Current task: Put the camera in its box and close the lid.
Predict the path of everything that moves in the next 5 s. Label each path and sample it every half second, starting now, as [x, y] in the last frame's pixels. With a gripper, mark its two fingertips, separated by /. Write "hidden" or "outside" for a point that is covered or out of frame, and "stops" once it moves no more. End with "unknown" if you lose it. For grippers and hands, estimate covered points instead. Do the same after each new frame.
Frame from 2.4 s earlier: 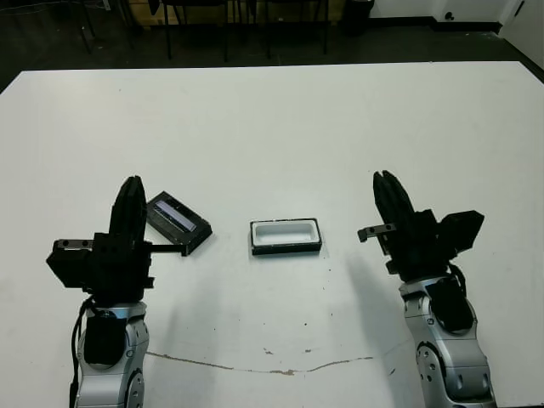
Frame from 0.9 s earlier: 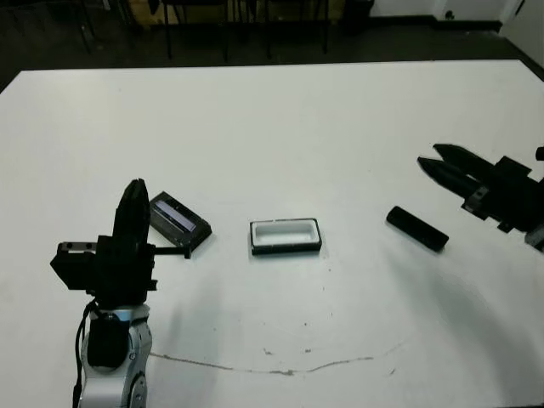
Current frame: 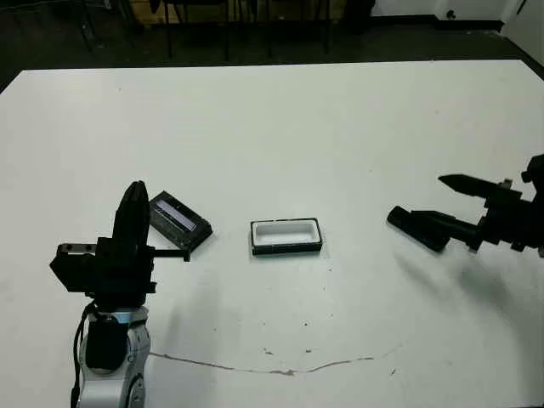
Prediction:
small black camera: [417, 229] [417, 229] [417, 229] [417, 229] [417, 229] [414, 229] [425, 220] [397, 204] [341, 185] [296, 178] [294, 210]
right gripper: [411, 212]/[438, 178] [409, 226]/[436, 194] [407, 240]/[434, 208] [407, 238]/[438, 208] [408, 237]/[436, 211] [415, 245]/[430, 229] [426, 239]/[441, 226] [401, 224]/[415, 207] [352, 205]/[361, 183] [313, 197]/[317, 171] [313, 224]/[311, 200]

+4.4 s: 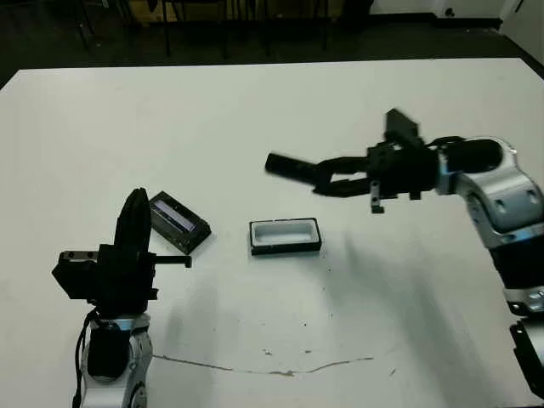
small black camera: [297, 170] [294, 209] [296, 215] [298, 220] [299, 223] [296, 226] [294, 229] [290, 231] [285, 232] stops
right gripper: [313, 190]/[318, 164] [313, 224]/[311, 199] [315, 227]/[312, 203] [317, 231]/[312, 207] [318, 233]/[312, 210] [317, 235]/[310, 213] [315, 238]/[307, 215] [311, 239]/[303, 217] [307, 239]/[299, 218] [303, 239]/[293, 215] [306, 233]/[293, 191]

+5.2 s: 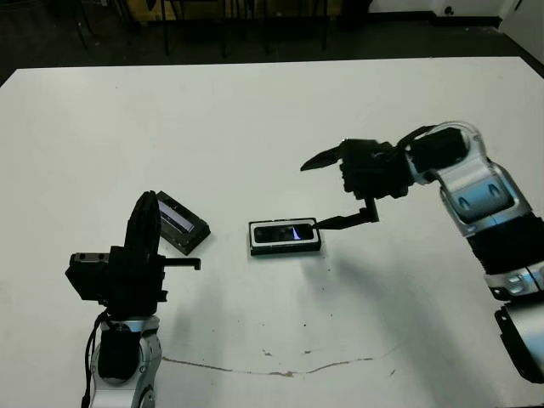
black box lid with label: [175, 222] [175, 222] [175, 222] [175, 222] [175, 222] [175, 222] [175, 222] [172, 225] [153, 234] [140, 233] [140, 233]
left gripper: [146, 192]/[153, 190] [145, 191]/[152, 190] [131, 154]/[140, 153] [157, 164]/[165, 164] [189, 182]/[196, 183] [212, 201]/[218, 203] [212, 221]/[218, 223] [201, 233]/[207, 233] [176, 240]/[182, 241] [159, 250]/[165, 252] [145, 224]/[154, 224]
right gripper: [312, 226]/[300, 169] [313, 186]/[344, 138] [350, 191]/[373, 171] [360, 190]/[377, 177] [365, 186]/[377, 178] [369, 183]/[377, 179] [367, 185]/[376, 180] [367, 187]/[376, 183] [369, 191]/[376, 187] [367, 193]/[375, 189] [365, 195]/[372, 190]

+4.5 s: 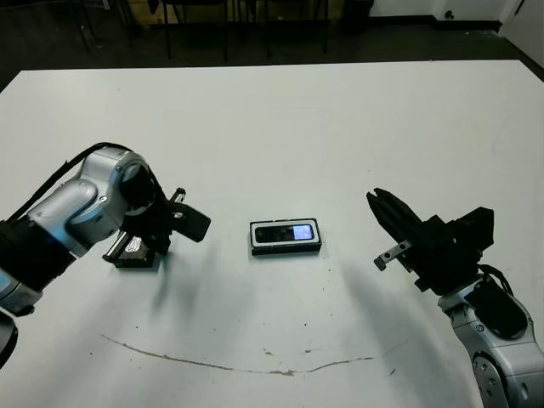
left gripper: [160, 252]/[166, 253] [146, 226]/[155, 226] [132, 199]/[143, 199] [123, 181]/[143, 181] [124, 195]/[175, 195] [104, 205]/[174, 202] [111, 222]/[176, 218] [109, 228]/[174, 225] [100, 226]/[168, 225] [91, 224]/[163, 226] [93, 229]/[159, 229]
right gripper: [367, 193]/[375, 189] [365, 194]/[372, 190] [362, 196]/[370, 192] [360, 198]/[367, 194] [356, 204]/[363, 199] [353, 206]/[361, 202] [353, 208]/[360, 203] [354, 208]/[361, 204] stops

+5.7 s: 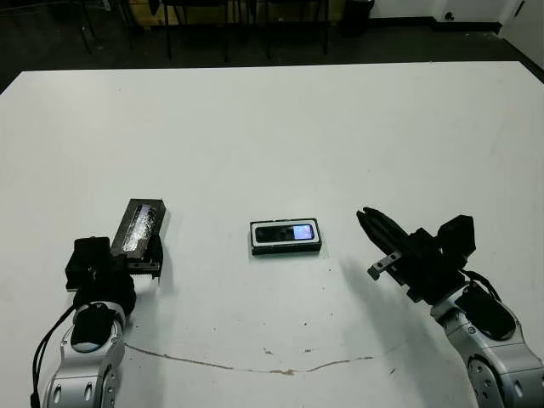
black box lid with label: [138, 232] [139, 232] [136, 232] [134, 223] [130, 190] [181, 192] [233, 195] [246, 211] [262, 220] [263, 223] [266, 229]
left gripper: [99, 238]/[156, 234] [114, 228]/[167, 232] [116, 224]/[158, 228] [115, 217]/[154, 221] [105, 186]/[150, 194] [165, 180]/[191, 203] [225, 174]/[232, 212] [241, 190]/[246, 225] [255, 201]/[259, 236] [254, 205]/[261, 242] [258, 210]/[264, 247]
right gripper: [357, 212]/[364, 207] [359, 210]/[367, 206] [360, 212]/[367, 207] [360, 212]/[367, 208] [360, 212]/[367, 208] [374, 198]/[382, 195] [388, 184]/[396, 181] [394, 181]/[402, 178] stops

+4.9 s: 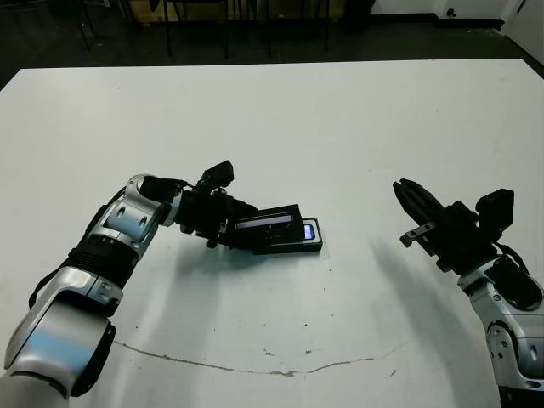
black box lid with label: [265, 228] [268, 229] [272, 229] [279, 230] [290, 231] [296, 232] [295, 233] [293, 233] [291, 233] stops
left gripper: [258, 209]/[264, 246] [260, 212]/[267, 249] [264, 213]/[272, 250] [272, 213]/[280, 250] [284, 213]/[291, 250] [292, 210]/[297, 251] [294, 206]/[300, 253] [296, 202]/[302, 254] [287, 207]/[292, 262] [279, 212]/[283, 270] [274, 215]/[277, 275]

